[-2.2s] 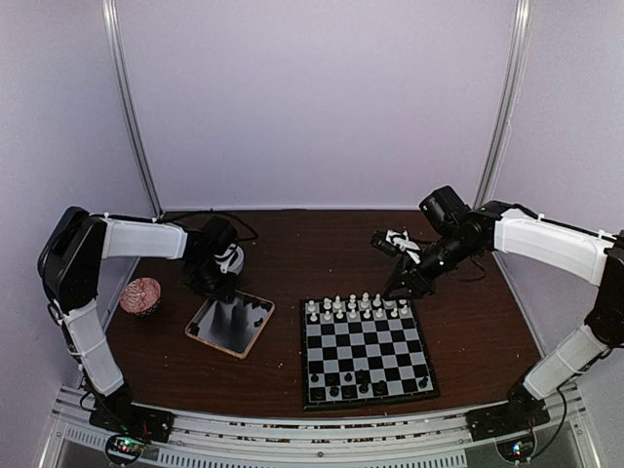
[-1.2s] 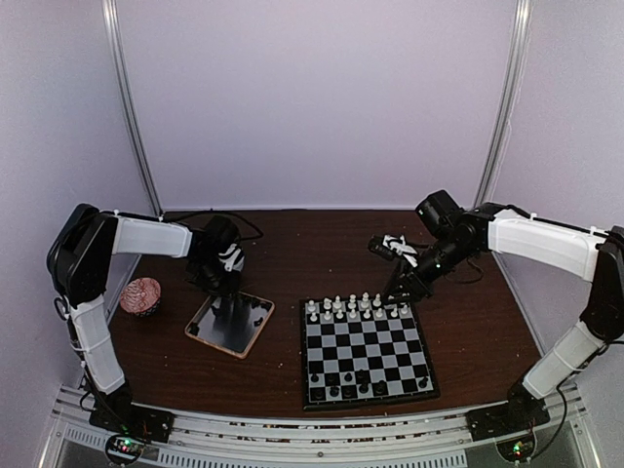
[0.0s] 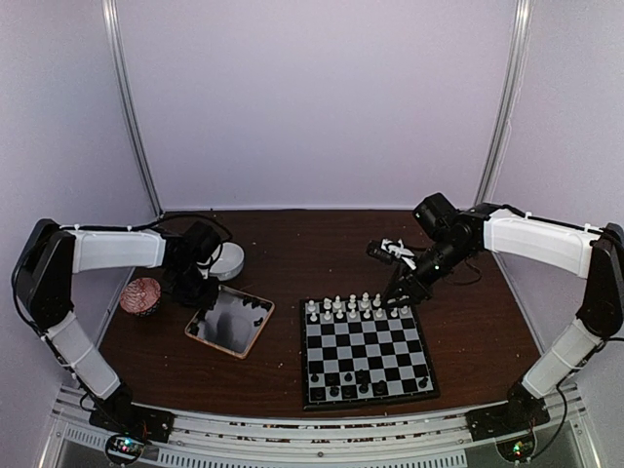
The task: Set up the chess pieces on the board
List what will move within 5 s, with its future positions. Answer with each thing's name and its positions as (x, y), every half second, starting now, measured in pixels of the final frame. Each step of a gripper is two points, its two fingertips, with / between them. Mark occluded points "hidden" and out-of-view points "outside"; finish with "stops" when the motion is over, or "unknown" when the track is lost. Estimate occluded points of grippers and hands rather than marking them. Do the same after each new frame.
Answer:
black chess bishop: (202, 314) (201, 319) (202, 320) (202, 320) (202, 320) (203, 318) (206, 316) (206, 316) (205, 317) (208, 320) (214, 324)
robot's left gripper: (200, 307)/(212, 307) (196, 314)/(208, 315) (196, 315)/(207, 316) (196, 315)/(207, 316) (197, 312)/(206, 313) (199, 316)/(208, 317) (203, 313)/(212, 314) (204, 313)/(214, 313) (204, 314)/(212, 315) (211, 319)/(217, 320) (237, 324)/(242, 326)

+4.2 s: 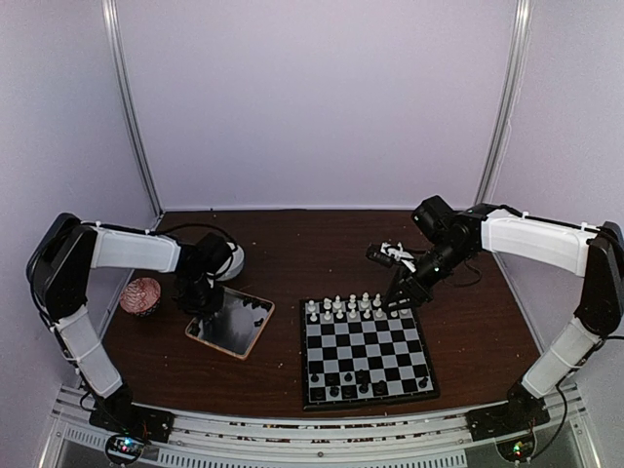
black chess bishop: (205, 318) (211, 322) (217, 326) (223, 329) (229, 327) (232, 327) (242, 321) (264, 309) (322, 307) (332, 307) (332, 307)
robot's left gripper: (204, 316)/(211, 316) (233, 321)/(239, 323) (234, 327)/(240, 330) (221, 331)/(230, 335) (229, 324)/(236, 328) (227, 327)/(235, 331) (225, 329)/(231, 332) (251, 301)/(257, 304) (318, 304)/(323, 308) (329, 302)/(334, 307) (329, 304)/(334, 308)
robot's right gripper: (384, 309)/(386, 302) (384, 309)/(385, 301) (383, 308)/(385, 301) (383, 308)/(385, 301) (383, 308)/(384, 301) (383, 308)/(384, 301) (382, 306)/(384, 299) (366, 282)/(367, 277) (343, 301)/(345, 301) (334, 297)/(336, 299) (331, 300)/(332, 301)

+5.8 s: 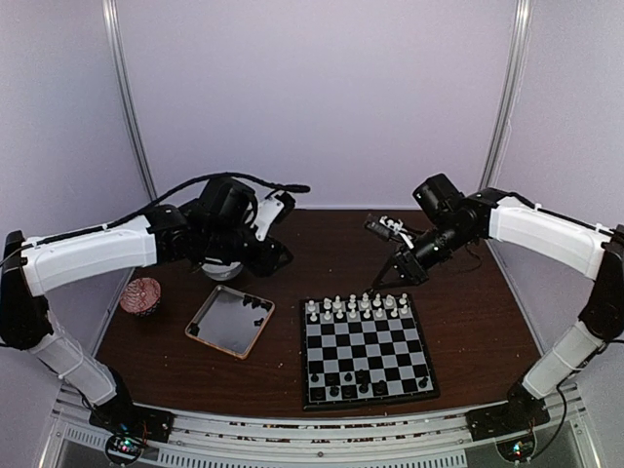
black chess bishop: (371, 292) (404, 350) (402, 376) (398, 386) stops
robot's left gripper: (276, 247)/(290, 258) (233, 233)/(250, 241) (232, 233)/(248, 240) (232, 233)/(249, 241) (233, 237)/(250, 244) (234, 240)/(250, 248) (235, 241)/(251, 249) (234, 243)/(250, 251) (212, 269)/(231, 276) (221, 287)/(237, 294) (210, 303)/(227, 306)
robot's right gripper: (375, 287)/(375, 285) (409, 351)/(409, 348) (402, 382)/(401, 378) (399, 386)/(398, 383) (397, 388)/(395, 384) (396, 389)/(394, 382) (395, 389)/(393, 380) (392, 384)/(389, 372) (403, 310)/(405, 286) (411, 291)/(421, 271) (408, 295)/(415, 279)

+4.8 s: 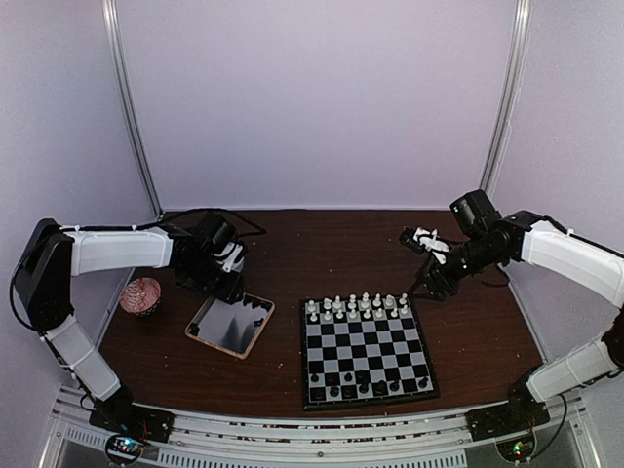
robot's left gripper: (225, 292)/(240, 298) (183, 323)/(202, 324) (186, 327)/(200, 327) (193, 327)/(204, 327) (199, 325)/(209, 325) (204, 323)/(210, 323) (208, 316)/(214, 317) (195, 313)/(206, 312) (201, 325)/(211, 318) (206, 329)/(215, 320) (207, 329)/(216, 319)
robot's right gripper: (409, 294)/(417, 277) (406, 298)/(412, 283) (406, 300)/(411, 286) (406, 302)/(411, 288) stops

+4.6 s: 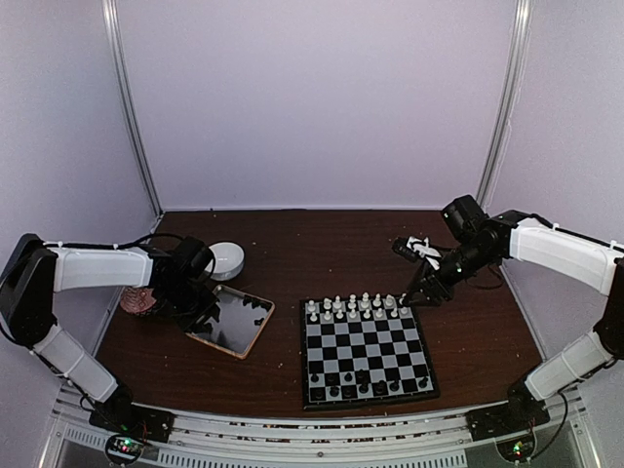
black chess knight: (206, 328) (206, 327) (206, 327) (202, 329) (200, 329) (196, 326) (208, 314) (259, 307) (304, 302) (321, 301) (319, 302)
robot's left gripper: (207, 329)/(216, 320) (207, 328)/(215, 319) (209, 328)/(215, 319) (200, 328)/(207, 320) (200, 331)/(206, 324) (195, 331)/(200, 327) (211, 314)/(217, 313) (260, 312)/(265, 313) (307, 300)/(310, 303) (320, 300)/(324, 304) (319, 300)/(322, 304)
robot's right gripper: (404, 303)/(409, 290) (405, 305)/(409, 292) (404, 308)/(408, 296) (405, 310)/(408, 298) (405, 312)/(409, 300) (405, 312)/(409, 300) (405, 310)/(408, 298) (383, 279)/(385, 273) (340, 288)/(343, 291) (326, 288)/(329, 295) (324, 292)/(326, 297)

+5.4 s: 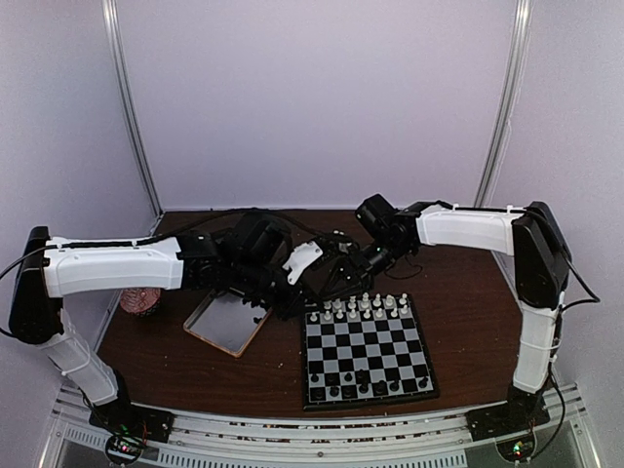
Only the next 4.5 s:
black chess knight: (318, 303) (340, 294) (396, 336) (401, 352) (405, 368) (409, 384) stops
robot's left gripper: (318, 302)/(321, 306) (280, 267)/(308, 294) (214, 201)/(249, 210) (198, 209)/(231, 214) (197, 209)/(229, 214) (197, 211)/(229, 217) (197, 212)/(229, 217) (199, 213)/(230, 217) (219, 262)/(236, 264) (237, 295)/(252, 296)
robot's right gripper: (321, 298)/(322, 299) (345, 289)/(345, 290) (404, 335)/(404, 333) (414, 377)/(413, 374) (410, 382)/(409, 380) (410, 384)/(409, 382) (411, 386)/(410, 383) (412, 378)/(409, 368) (414, 314)/(416, 305) (412, 312)/(415, 303)

